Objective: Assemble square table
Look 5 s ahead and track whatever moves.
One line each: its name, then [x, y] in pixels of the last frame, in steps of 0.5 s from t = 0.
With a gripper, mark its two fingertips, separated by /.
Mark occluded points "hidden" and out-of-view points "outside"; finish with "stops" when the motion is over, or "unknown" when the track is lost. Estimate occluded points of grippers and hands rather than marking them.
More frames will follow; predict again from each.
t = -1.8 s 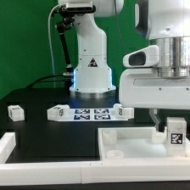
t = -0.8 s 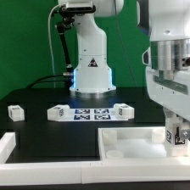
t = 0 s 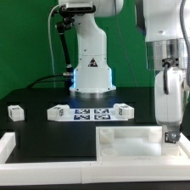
gripper: [177, 131]/[176, 136] [176, 115]/[175, 125] [173, 108]/[173, 117] [168, 103]/[171, 111] [166, 100]/[169, 108] [161, 102]/[175, 109] [152, 100]/[176, 106] [142, 102]/[169, 103] [138, 104]/[164, 103] [130, 106]/[150, 103] [128, 108]/[148, 104]

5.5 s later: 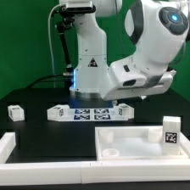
white tagged table leg: [124, 111] [124, 111] [124, 111] [124, 111] [123, 111] [121, 109] [119, 98] [115, 81] [114, 83] [114, 85] [109, 85]
gripper: [118, 105]/[138, 102] [117, 107]/[137, 105] [114, 108]/[135, 107] [113, 108]/[134, 109] [116, 108]/[129, 109] [117, 108]/[127, 109] [114, 89]/[125, 90] [110, 76]/[121, 77] [111, 80]/[124, 80] [107, 73]/[121, 73] [95, 67]/[111, 68]

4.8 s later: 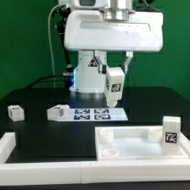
white tagged table leg: [114, 86] [101, 84] [82, 85] [106, 97] [121, 105] [105, 110] [105, 119] [111, 126] [112, 132] [112, 135] [112, 135]
gripper: [106, 73]/[119, 73] [86, 66]/[102, 67] [75, 71]/[90, 73] [80, 82]/[96, 83] [114, 90]/[130, 90] [94, 94]/[109, 95] [95, 103]/[111, 103] [102, 110]/[118, 111] [103, 116]/[119, 117] [102, 120]/[118, 120] [93, 119]/[126, 121]

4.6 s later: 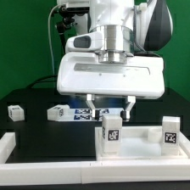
white tagged table leg: [171, 136] [171, 136] [171, 136] [171, 136] [171, 136] [171, 136] [170, 137] [177, 137] stops
white tagged table leg: [112, 135] [112, 135] [112, 135] [112, 135] [112, 135] [112, 135] [111, 136] [113, 137] [113, 137] [115, 137] [116, 137]
white square tabletop: [142, 144] [142, 144] [142, 144] [142, 144] [142, 144] [142, 144] [141, 144] [146, 145] stops
gripper: [102, 120]/[118, 120] [93, 119]/[127, 121] [93, 119]/[127, 121] [100, 117]/[134, 115] [97, 127]/[132, 124] [98, 128]/[128, 126] [104, 128]/[119, 127] [105, 129]/[120, 130] [107, 128]/[115, 131] [112, 128]/[116, 132] [101, 125]/[129, 129]

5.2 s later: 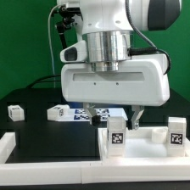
gripper: [99, 126]/[130, 129] [102, 130]/[139, 128] [108, 129]/[126, 129] [110, 129]/[123, 132] [116, 129]/[118, 133] [112, 128]/[126, 135] [104, 130]/[134, 133] [101, 132]/[130, 131] [106, 131]/[121, 132] [110, 130]/[116, 134] [120, 130]/[115, 135]

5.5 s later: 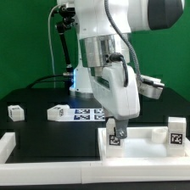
gripper: [112, 127]/[119, 136] [105, 129]/[126, 136] [101, 131]/[135, 133] [109, 132]/[122, 134] [112, 130]/[119, 135] [118, 131]/[115, 136] [119, 129]/[113, 138] [129, 108]/[124, 118] [134, 106]/[129, 116] [137, 103]/[135, 113] [139, 104]/[138, 116]

